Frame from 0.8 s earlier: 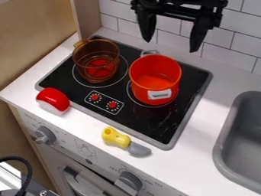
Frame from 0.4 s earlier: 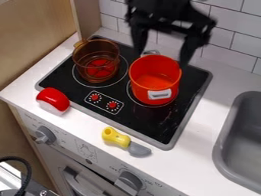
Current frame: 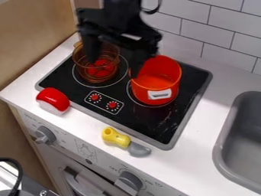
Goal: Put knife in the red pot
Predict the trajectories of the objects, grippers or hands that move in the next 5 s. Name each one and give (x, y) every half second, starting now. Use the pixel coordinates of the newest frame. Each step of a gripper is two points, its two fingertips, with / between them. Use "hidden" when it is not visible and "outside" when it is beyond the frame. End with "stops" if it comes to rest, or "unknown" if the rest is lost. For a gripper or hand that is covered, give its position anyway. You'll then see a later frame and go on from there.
black robot gripper: (92, 62)/(133, 78) (83, 73)/(125, 87) (74, 86)/(116, 91) (63, 102)/(105, 85) (64, 112)/(101, 88) (68, 121)/(99, 93) (76, 126)/(100, 95) (96, 132)/(116, 101) (105, 140)/(124, 110) (112, 151)/(128, 122) (115, 151)/(127, 129)

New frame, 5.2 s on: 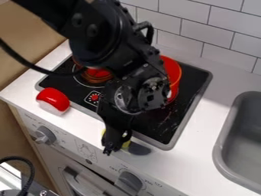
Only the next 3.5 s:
toy knife with yellow handle: (125, 142) (128, 136) (130, 131) (142, 85) (159, 48) (160, 63) (157, 71) (154, 79)
black robot gripper: (116, 151)/(126, 131) (118, 143)/(125, 130) (119, 137)/(125, 125) (131, 91)/(137, 78) (149, 54)/(154, 42) (151, 58)/(159, 40) (145, 67)/(157, 46) (138, 77)/(155, 52)

